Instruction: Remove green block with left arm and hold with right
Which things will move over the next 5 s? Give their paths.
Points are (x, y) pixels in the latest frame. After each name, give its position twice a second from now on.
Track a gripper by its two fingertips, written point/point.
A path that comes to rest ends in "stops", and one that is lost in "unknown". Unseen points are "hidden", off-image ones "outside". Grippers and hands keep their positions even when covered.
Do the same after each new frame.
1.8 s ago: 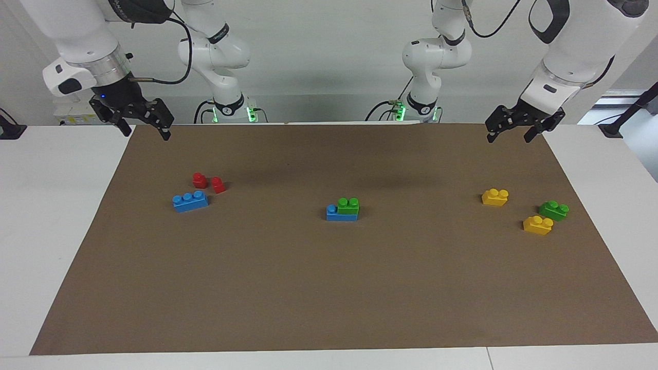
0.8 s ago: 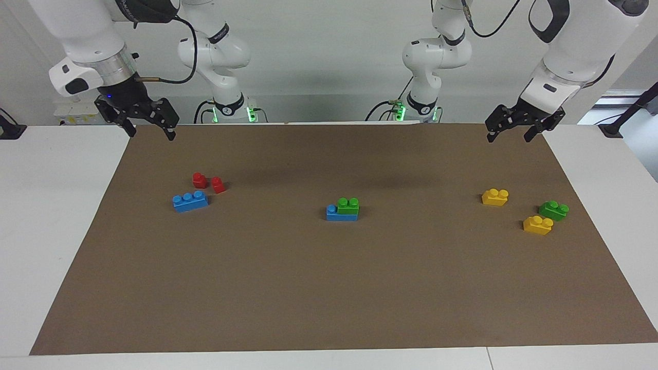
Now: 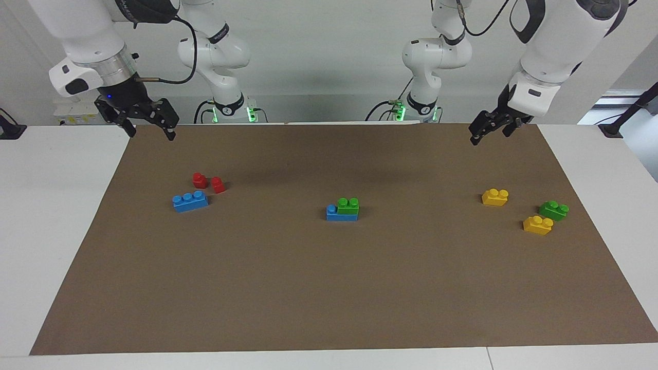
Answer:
robot's left gripper: (475, 142)/(505, 134) (430, 150)/(449, 133) (398, 159)/(403, 137) (378, 183)/(376, 160) (375, 202)/(369, 179) (369, 219)/(361, 195) (360, 220)/(353, 196) stops
robot's right gripper: (134, 134)/(171, 138) (151, 139)/(179, 152) (203, 151)/(216, 171) (250, 170)/(256, 192) (281, 183)/(284, 205) (293, 185)/(296, 208) (300, 183)/(304, 206) (307, 191)/(312, 215) (314, 196)/(318, 220) (321, 200)/(324, 224) (329, 200)/(331, 224)

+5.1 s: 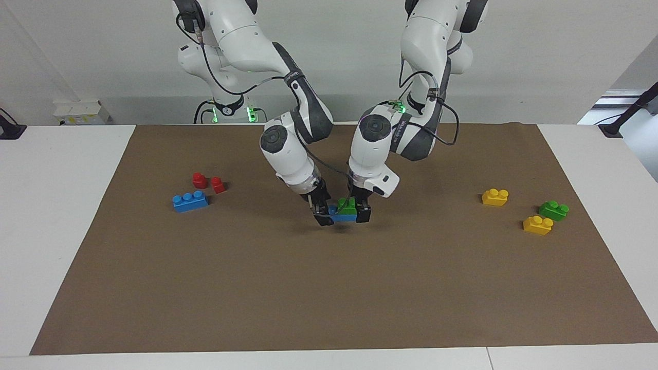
green block: (349, 207) (349, 207) (349, 207) (349, 207) (349, 206) (349, 206) (349, 206) (354, 203) (382, 196) (442, 199) (479, 204)
long blue block: (342, 214) (342, 214) (342, 214) (342, 214) (342, 214) (343, 213) (343, 215) (344, 214) (342, 215) (293, 220) (244, 224)
robot's left gripper: (360, 221)/(353, 198) (360, 221)/(353, 198) (360, 221)/(353, 198) (360, 221)/(353, 198) (360, 221)/(353, 198) (359, 221)/(353, 199) (356, 215)/(354, 206) (359, 212)/(356, 203) (389, 201)/(386, 191) (452, 209)/(450, 199) (490, 214)/(490, 204)
robot's right gripper: (329, 201)/(332, 224) (329, 203)/(331, 226) (326, 206)/(328, 227) (327, 207)/(329, 226) (330, 213)/(331, 221) (332, 212)/(332, 220) (331, 214)/(331, 222) (332, 214)/(332, 223) (330, 215)/(331, 223) (283, 221)/(284, 230) (222, 229)/(223, 238)

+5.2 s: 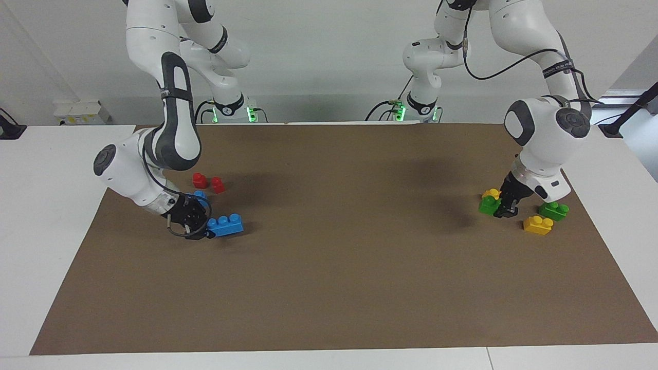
green block: (490, 206) (488, 219) (485, 223) stops
robot's left gripper: (499, 216)/(500, 207) (494, 230)/(496, 221) (491, 234)/(494, 226) (492, 238)/(499, 221) (499, 230)/(510, 210) (492, 209)/(511, 192) (494, 173)/(522, 162) (493, 143)/(525, 137) (493, 135)/(524, 132) stops
robot's right gripper: (213, 228)/(213, 237) (214, 225)/(215, 234) (215, 221)/(216, 233) (210, 215)/(210, 238) (205, 196)/(212, 217) (200, 193)/(210, 213) (175, 187)/(203, 196) (161, 165)/(194, 170) (161, 164)/(195, 169) (162, 152)/(197, 155) (151, 139)/(188, 141)

